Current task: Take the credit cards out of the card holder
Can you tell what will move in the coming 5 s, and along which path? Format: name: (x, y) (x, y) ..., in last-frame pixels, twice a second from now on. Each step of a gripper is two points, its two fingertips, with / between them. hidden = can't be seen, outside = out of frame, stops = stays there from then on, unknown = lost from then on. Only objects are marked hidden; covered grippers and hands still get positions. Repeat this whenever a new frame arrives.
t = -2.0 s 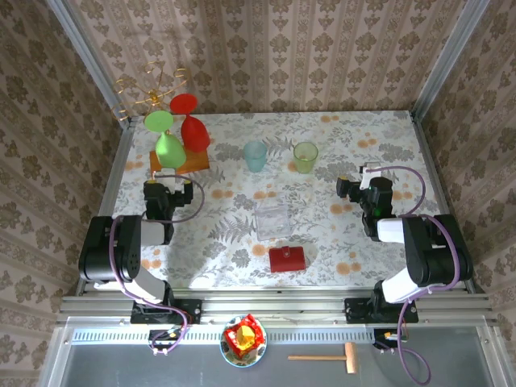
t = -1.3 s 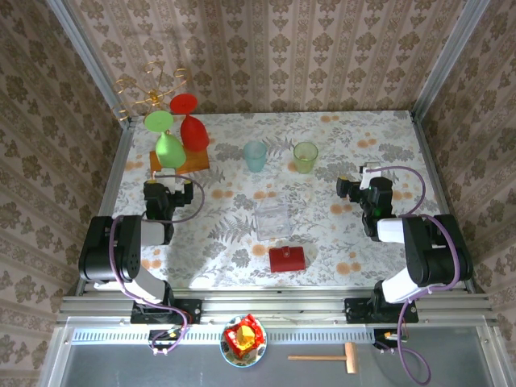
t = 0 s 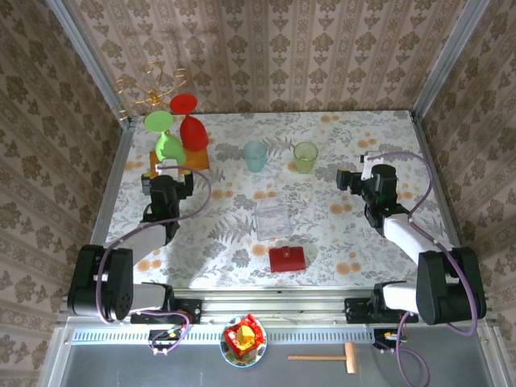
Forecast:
clear plastic tray: (272, 221) (272, 221) (272, 221) (272, 221) (272, 221) (272, 221) (272, 221) (271, 213) (274, 199) (280, 189) (280, 191)
robot's left gripper: (153, 173)/(183, 172) (167, 167)/(197, 166) (178, 162)/(208, 163) (180, 162)/(209, 162) (181, 161)/(209, 162) (181, 164)/(209, 165) (180, 166)/(209, 166) (180, 166)/(209, 166) (186, 168)/(214, 166) stops
robot's right gripper: (343, 170)/(371, 169) (310, 174)/(336, 172) (290, 181)/(309, 180) (288, 191)/(306, 191) (286, 197)/(298, 197) (284, 199)/(291, 199) (283, 201)/(287, 201) (285, 200)/(285, 200) (291, 181)/(291, 181) stops

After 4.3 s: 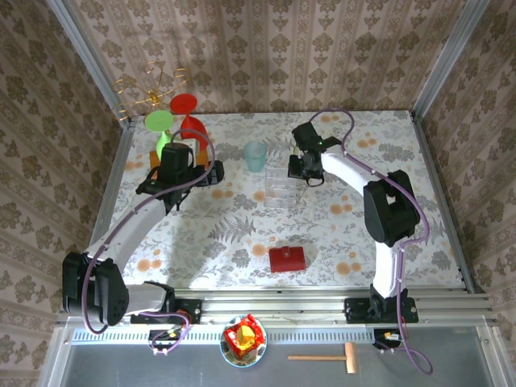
red card holder: (287, 259) (287, 259) (287, 259) (287, 259) (287, 259) (287, 259) (287, 260) (287, 260) (287, 260) (284, 257) (278, 250)
robot's right gripper: (296, 174)/(296, 174) (293, 178)/(293, 178) (293, 179)/(295, 179) (291, 178)/(298, 178) (274, 224)/(281, 212) (285, 267)/(284, 240) (285, 268)/(282, 241) (286, 272)/(283, 245) (287, 275)/(284, 248) (284, 269)/(284, 248) (266, 246)/(279, 237)

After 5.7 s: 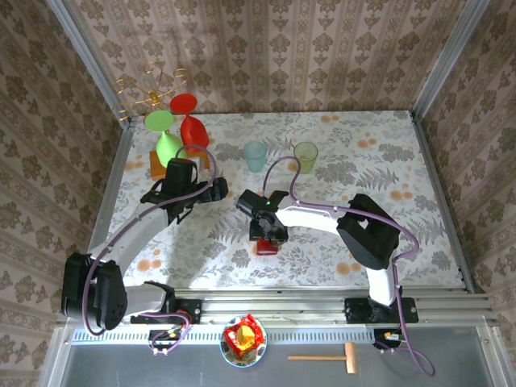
red card holder: (268, 239) (269, 239) (268, 238) (263, 237) (258, 236) stops
robot's left gripper: (197, 190)/(223, 186) (214, 205)/(235, 200) (221, 209)/(240, 205) (220, 209)/(241, 204) (218, 214)/(239, 208) (240, 220)/(245, 218) (257, 230)/(257, 230) (256, 231)/(256, 231) (257, 230)/(257, 230) (257, 229)/(257, 228) (248, 214)/(254, 209)
robot's right gripper: (259, 236)/(277, 237) (262, 232)/(282, 233) (268, 233)/(280, 233) (271, 235)/(277, 236) (263, 232)/(264, 232) (262, 231)/(262, 231) (263, 231)/(263, 231) (276, 237)/(276, 237) (282, 238)/(289, 240) (281, 239)/(283, 239) (277, 229)/(277, 229)

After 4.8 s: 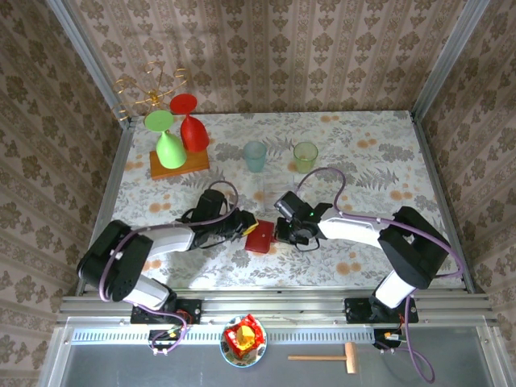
red card holder: (260, 236) (257, 231) (256, 232) (252, 238) (264, 239) (271, 241) stops
black credit card: hidden hidden (253, 232) (250, 236) (260, 240) (262, 241) stops
robot's left gripper: (255, 225)/(257, 222) (236, 213)/(244, 208) (237, 213)/(242, 209) (242, 218)/(247, 215) (252, 219)/(256, 217) (261, 223)/(265, 221) (275, 225)/(279, 224) (280, 227)/(283, 226) (274, 225)/(280, 223) (254, 222)/(266, 219) (247, 230)/(258, 227)
robot's right gripper: (281, 237)/(281, 237) (268, 223)/(268, 223) (260, 223)/(260, 223) (268, 232)/(268, 232) (293, 227)/(293, 227) (305, 235)/(305, 235) (302, 237)/(309, 239) (299, 225)/(308, 227) (282, 234)/(288, 235) (287, 240)/(290, 241) (289, 239)/(291, 239)

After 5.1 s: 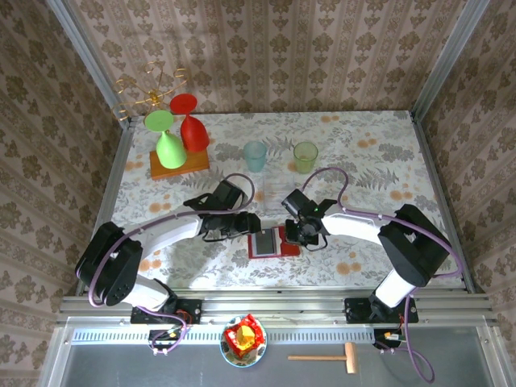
robot's left gripper: (247, 231)/(258, 228) (247, 235)/(257, 232) (252, 235)/(257, 233) (251, 238)/(256, 237) (251, 240)/(255, 239) (250, 241)/(254, 240) (250, 238)/(254, 237) (258, 241)/(259, 241) stops
robot's right gripper: (290, 240)/(292, 240) (289, 241)/(292, 242) (278, 234)/(282, 235) (269, 236)/(274, 238) (268, 238)/(273, 240) (269, 239)/(276, 241) (272, 234)/(279, 237) (276, 235)/(282, 237) (274, 239)/(278, 241) (273, 239)/(274, 240) (279, 236)/(279, 236)

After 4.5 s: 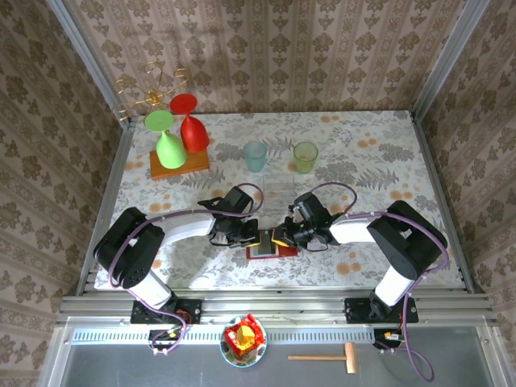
black credit card: (268, 242) (274, 241) (279, 240) (281, 240) (282, 234) (283, 223) (281, 210) (278, 202) stops
robot's left gripper: (258, 242)/(258, 242) (257, 242)/(257, 242) (257, 242)/(257, 242) (257, 242)/(257, 242) (257, 242)/(258, 242) (252, 227)/(256, 226) (240, 217)/(245, 215) (236, 212)/(240, 209) stops
robot's right gripper: (273, 239)/(274, 240) (280, 236)/(280, 236) (289, 237)/(289, 237) (283, 238)/(285, 239) (286, 236)/(286, 236) (287, 219)/(287, 219) (285, 209)/(285, 209) (279, 191)/(279, 191) (282, 196)/(282, 196) (280, 198)/(280, 194) (281, 184)/(281, 182)

